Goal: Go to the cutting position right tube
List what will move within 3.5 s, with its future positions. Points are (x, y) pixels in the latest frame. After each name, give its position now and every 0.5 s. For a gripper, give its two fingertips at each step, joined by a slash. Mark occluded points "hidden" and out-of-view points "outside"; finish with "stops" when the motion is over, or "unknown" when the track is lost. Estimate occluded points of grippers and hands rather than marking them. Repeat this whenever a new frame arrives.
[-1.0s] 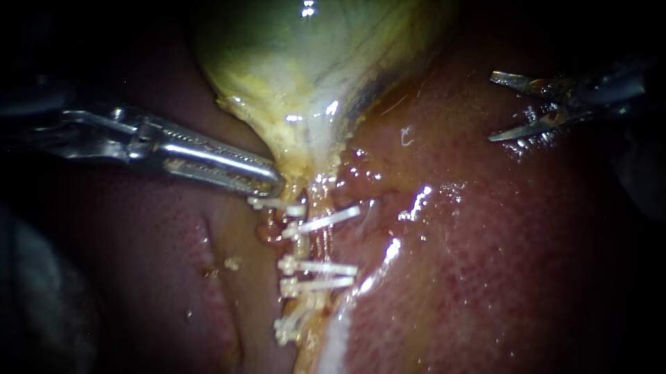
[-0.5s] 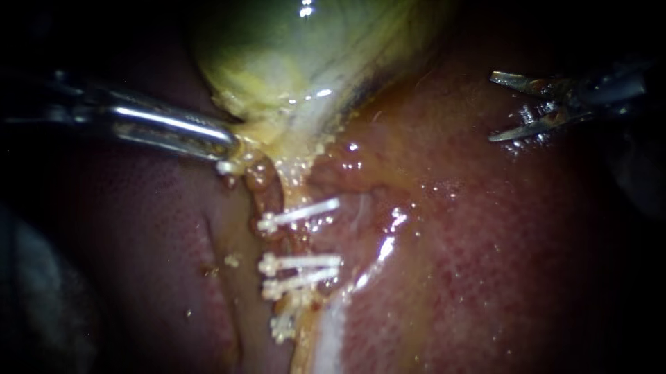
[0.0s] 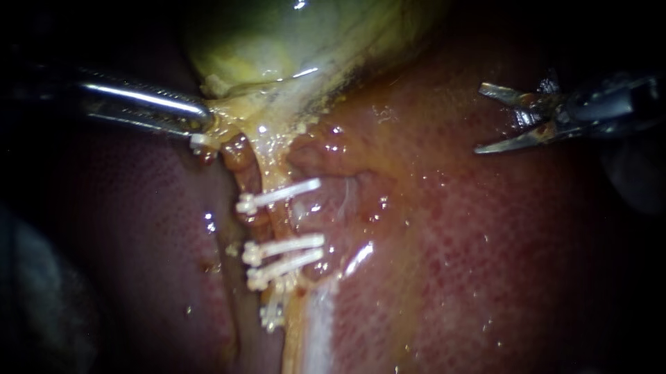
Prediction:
pale tissue tube: (285, 239) (285, 239) (285, 239) (285, 239) (285, 239) (281, 239) (275, 241) (270, 244)
white surgical clip: (278, 196) (278, 196) (278, 196) (278, 196) (278, 196) (273, 197) (265, 200) (257, 203)
white surgical clip: (283, 247) (283, 247) (283, 247) (283, 247) (283, 247) (277, 247) (272, 251) (266, 255)
white surgical clip: (284, 268) (284, 268) (284, 268) (284, 268) (284, 268) (279, 269) (273, 272) (268, 276)
right gripper: (481, 88)/(475, 152) (388, 146)/(376, 211) (334, 180)/(322, 242) (303, 192)/(290, 252) (273, 214)/(259, 272) (235, 218)/(227, 266) (213, 216)/(210, 270) (191, 214)/(193, 274)

